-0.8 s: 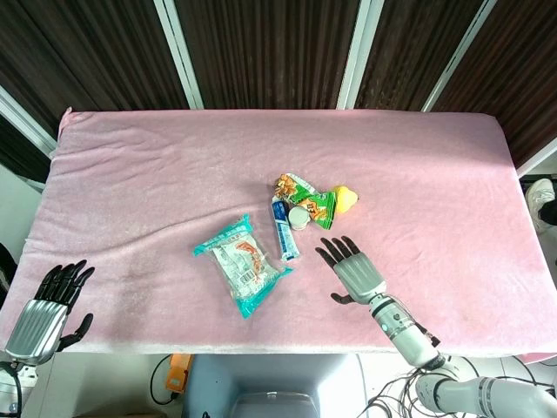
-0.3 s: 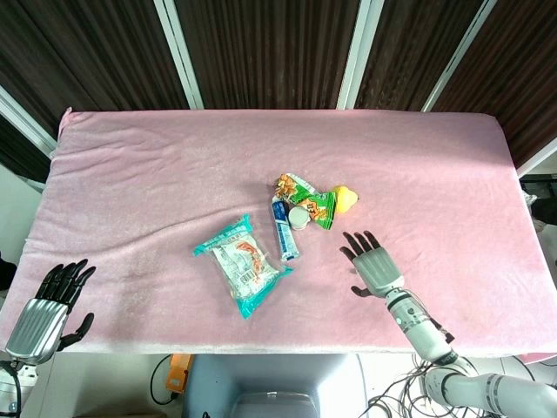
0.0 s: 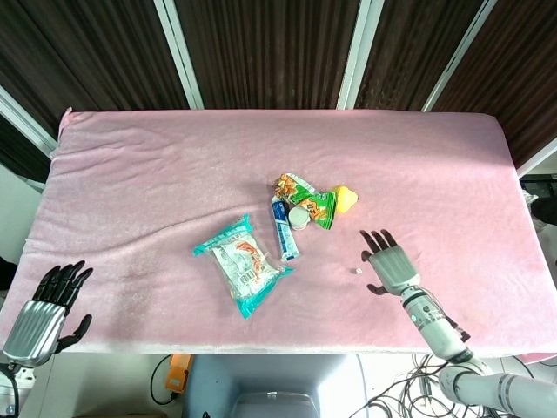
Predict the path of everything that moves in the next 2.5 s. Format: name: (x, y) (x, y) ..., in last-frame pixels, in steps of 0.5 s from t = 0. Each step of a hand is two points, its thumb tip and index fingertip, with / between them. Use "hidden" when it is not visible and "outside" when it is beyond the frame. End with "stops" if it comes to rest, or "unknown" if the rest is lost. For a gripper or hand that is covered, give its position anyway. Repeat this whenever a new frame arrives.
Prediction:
small white die: (359, 271) (359, 271) (359, 272) (352, 265) (346, 269) (350, 301)
right robot hand: (368, 286)/(364, 259) (358, 280)/(358, 265) (356, 277)/(359, 268) (349, 270)/(350, 260) (350, 265)/(350, 245) (376, 268)/(378, 206)

